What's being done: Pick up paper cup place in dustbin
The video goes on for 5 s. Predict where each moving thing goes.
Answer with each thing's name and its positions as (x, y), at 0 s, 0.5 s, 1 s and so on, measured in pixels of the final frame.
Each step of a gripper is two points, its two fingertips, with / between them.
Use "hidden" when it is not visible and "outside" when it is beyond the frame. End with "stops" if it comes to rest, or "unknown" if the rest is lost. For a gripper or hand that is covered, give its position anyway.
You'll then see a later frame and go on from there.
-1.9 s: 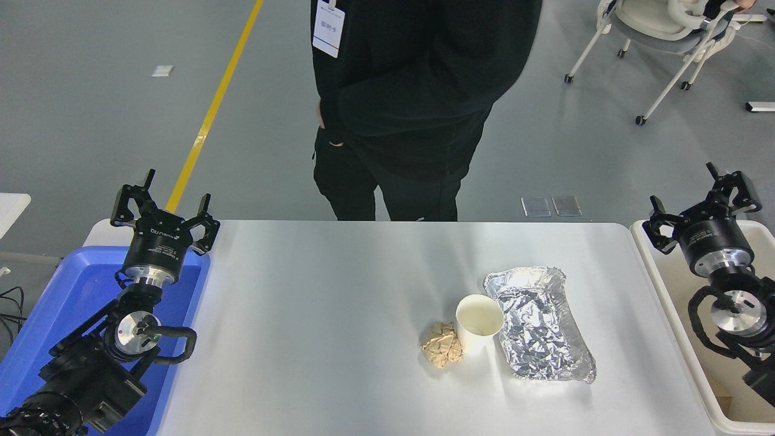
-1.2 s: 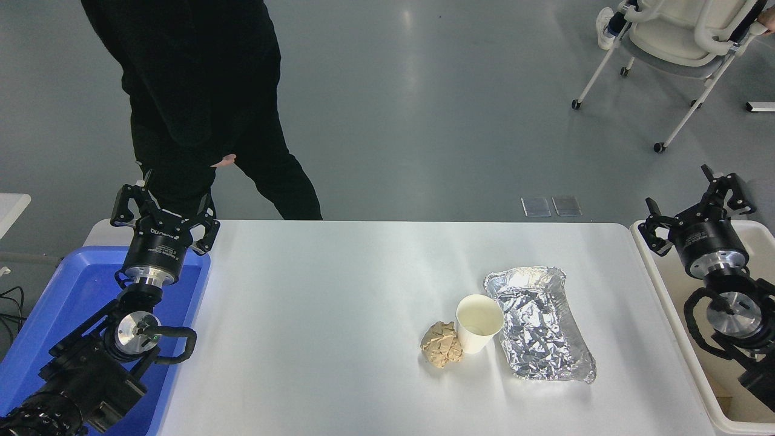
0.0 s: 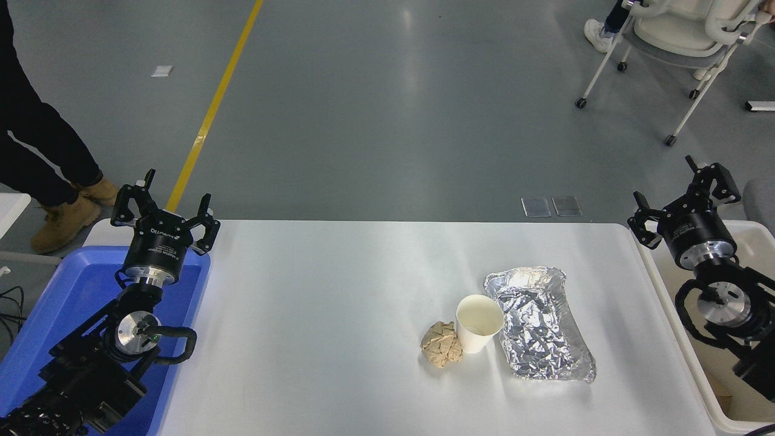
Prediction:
white paper cup: (478, 323) (478, 323) (478, 323) (478, 323) (478, 323) (478, 323) (478, 323) (478, 323) (477, 323) (473, 311) (459, 257)
robot's right gripper: (684, 160)/(636, 193) (644, 128)/(628, 174) (563, 147)/(591, 182) (545, 163)/(591, 186) (516, 205)/(571, 219) (497, 259)/(549, 272) (495, 291)/(543, 304) (496, 314)/(541, 325) (498, 324)/(510, 327) (491, 326)/(491, 326) (483, 274)/(483, 274)

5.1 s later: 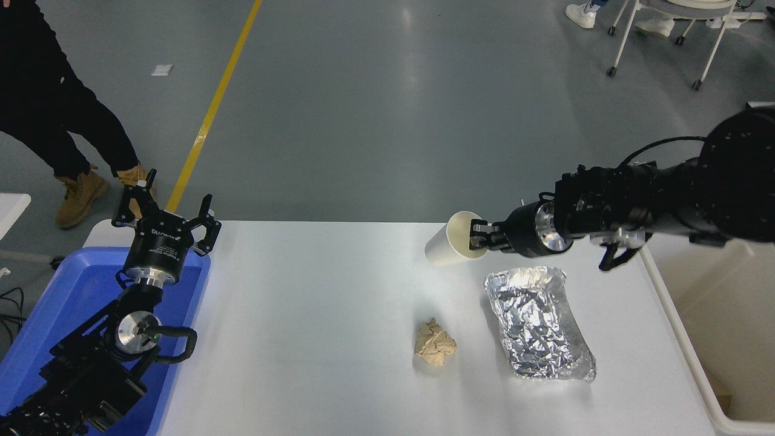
white paper cup: (454, 239) (467, 143) (529, 41) (697, 45) hidden hidden (765, 320) hidden hidden hidden hidden
robot's right gripper: (479, 258)/(479, 258) (490, 151)/(490, 151) (558, 48)/(558, 48) (728, 42)/(728, 42) outside outside (774, 329)/outside (765, 307)/outside (689, 200)/(722, 239) (576, 173)/(621, 198) (552, 214)/(610, 232)

